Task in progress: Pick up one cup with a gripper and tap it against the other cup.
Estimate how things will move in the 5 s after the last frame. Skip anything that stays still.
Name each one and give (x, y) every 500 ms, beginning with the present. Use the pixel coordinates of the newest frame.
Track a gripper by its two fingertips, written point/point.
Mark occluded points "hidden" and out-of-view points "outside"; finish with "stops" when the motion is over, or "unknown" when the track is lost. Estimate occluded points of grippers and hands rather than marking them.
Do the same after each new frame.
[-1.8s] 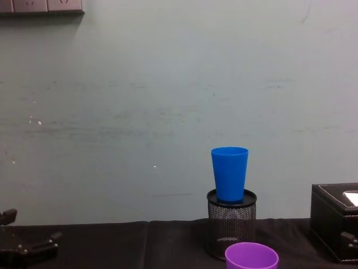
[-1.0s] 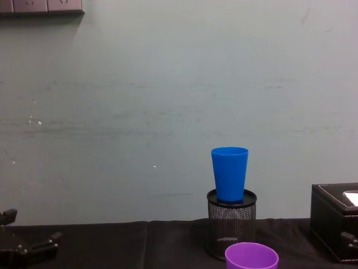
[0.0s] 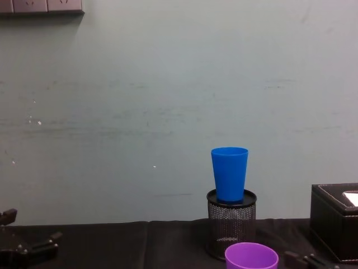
purple plastic cup: (251, 268) (248, 268) (256, 253) (272, 223) (279, 210) stops
robot's right gripper: outside/(285, 258) outside/(258, 256) (226, 259)/(256, 244) (248, 198)/(278, 191) stops

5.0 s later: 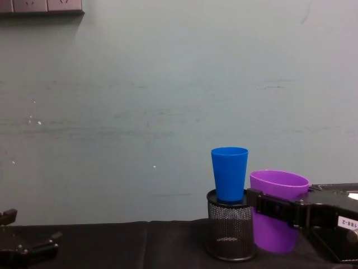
purple plastic cup: (278, 211) (278, 211) (278, 211) (278, 211) (278, 211) (260, 204) (241, 187) (238, 184) stops
robot's right gripper: (249, 196)/(279, 189) (249, 196)/(279, 189) (249, 196)/(279, 189) (249, 196)/(279, 189) (249, 196)/(279, 189) (235, 192)/(263, 186) (216, 174)/(242, 170) stops

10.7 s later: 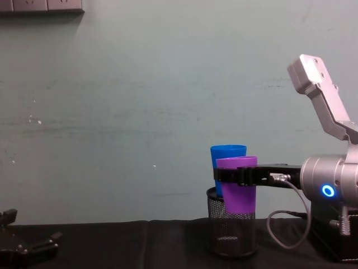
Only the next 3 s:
purple plastic cup: (238, 184) (239, 215) (241, 246) (246, 268) stops
robot's right gripper: (216, 174)/(242, 171) (221, 206)/(249, 202) (218, 244)/(248, 234) (217, 253)/(258, 240) (278, 190)/(321, 186) (295, 209)/(341, 201) (293, 210)/(340, 201)

